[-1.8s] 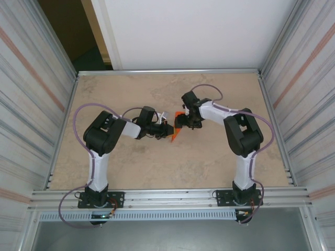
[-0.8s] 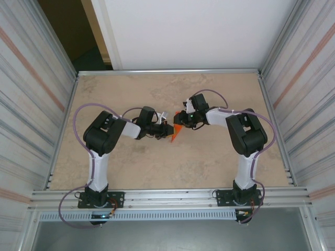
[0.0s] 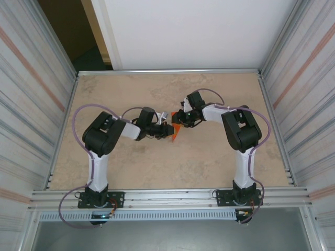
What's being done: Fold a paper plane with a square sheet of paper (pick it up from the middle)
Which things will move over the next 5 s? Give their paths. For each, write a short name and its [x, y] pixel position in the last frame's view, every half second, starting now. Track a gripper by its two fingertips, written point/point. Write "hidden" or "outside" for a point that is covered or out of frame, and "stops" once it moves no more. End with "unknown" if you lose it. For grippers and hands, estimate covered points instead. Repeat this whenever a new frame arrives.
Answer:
robot's left gripper: [175, 134]/[176, 134] [167, 139]/[169, 138] [175, 132]/[176, 132] [177, 135]/[177, 135] stops
robot's right gripper: [172, 122]/[177, 124] [172, 122]/[177, 124] [172, 122]/[176, 124] [172, 122]/[176, 124] [172, 122]/[177, 124] [175, 117]/[182, 120] [182, 121]/[192, 122] [176, 122]/[188, 121] [176, 123]/[189, 122] [176, 123]/[189, 122] [178, 119]/[190, 120]

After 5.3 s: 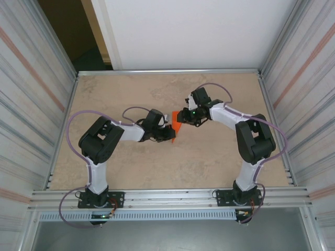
robot's left gripper: [176, 137]/[176, 137] [176, 137]/[176, 137] [176, 137]/[176, 137] [174, 139]/[175, 139] [174, 143]/[175, 143] [174, 138]/[174, 138] [174, 136]/[174, 136] [174, 136]/[174, 136] [174, 136]/[174, 136] [174, 136]/[174, 136] [173, 139]/[173, 139]
robot's right gripper: [178, 120]/[182, 122] [173, 128]/[175, 129] [172, 128]/[174, 128] [173, 128]/[174, 128] [173, 128]/[175, 128] [172, 128]/[174, 128] [173, 128]/[174, 128] [177, 122]/[177, 122] [174, 128]/[174, 128] [175, 129]/[175, 129] [182, 117]/[182, 117]

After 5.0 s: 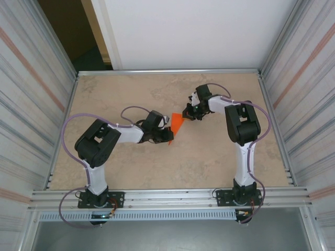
orange folded paper plane: [176, 124] [177, 124] [176, 124] [176, 125] [176, 125] [176, 126] [176, 126] [176, 126] [175, 127] [175, 128] [161, 122]
robot's left gripper: [173, 139]/[173, 139] [173, 139]/[173, 139] [173, 139]/[173, 139] [173, 139]/[173, 139] [173, 140]/[173, 140] [174, 138]/[175, 138] [143, 124]/[150, 121] [133, 131]/[143, 127] [133, 133]/[143, 129] [129, 135]/[142, 129] [132, 133]/[142, 124]
robot's right gripper: [182, 117]/[182, 117] [186, 113]/[186, 113] [181, 118]/[181, 118] [174, 132]/[174, 132] [184, 117]/[184, 117] [196, 109]/[197, 109] [176, 120]/[187, 122] [171, 124]/[181, 126] [177, 126]/[184, 127] [181, 126]/[181, 126] [167, 120]/[167, 120]

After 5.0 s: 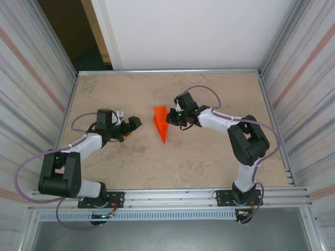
orange folded paper plane: [161, 122] [164, 126] [166, 127] [166, 128] stops
robot's left gripper: [132, 133]/[142, 124] [149, 135]/[157, 130] [157, 130]/[160, 128] [160, 128]/[161, 128] [160, 129]/[160, 129] [156, 128]/[156, 128] stops
robot's right gripper: [167, 120]/[167, 120] [170, 126]/[170, 126] [171, 125]/[171, 125] [171, 126]/[171, 126] [172, 128]/[172, 128] [174, 126]/[174, 126] [174, 127]/[176, 128] [164, 127]/[173, 129] [160, 135]/[170, 135] [158, 136]/[168, 136] [163, 137]/[170, 137]

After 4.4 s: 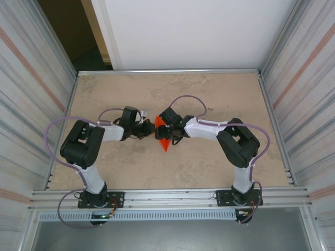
orange folded paper plane: [164, 130] [164, 130] [164, 130] [166, 124] [170, 116] [171, 111] [170, 111] [170, 109] [170, 108] [173, 109] [173, 109]
robot's left gripper: [157, 130]/[157, 130] [157, 130]/[157, 130] [157, 130]/[157, 130] [148, 127]/[152, 124] [134, 127]/[144, 121] [132, 129]/[143, 122] [132, 129]/[143, 122] [132, 129]/[143, 122] [132, 129]/[143, 123] [130, 128]/[141, 122] [118, 113]/[133, 107]
robot's right gripper: [158, 136]/[169, 136] [162, 137]/[169, 137] [165, 136]/[168, 136] [168, 135]/[168, 135] [173, 115]/[173, 115] [173, 118]/[175, 118] [171, 118]/[175, 117] [171, 116]/[176, 116] [171, 115]/[176, 115] [171, 109]/[179, 110] [194, 92]/[211, 95]

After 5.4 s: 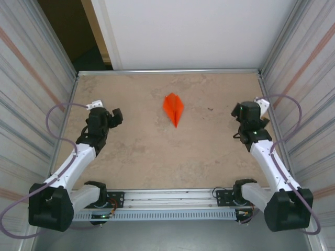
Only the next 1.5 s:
robot's left gripper: [98, 117]/[116, 111] [92, 122]/[110, 118] [99, 119]/[116, 119] [103, 116]/[121, 117]
robot's right gripper: [241, 107]/[260, 117] [239, 120]/[256, 127] [231, 115]/[248, 120] [225, 116]/[242, 119]

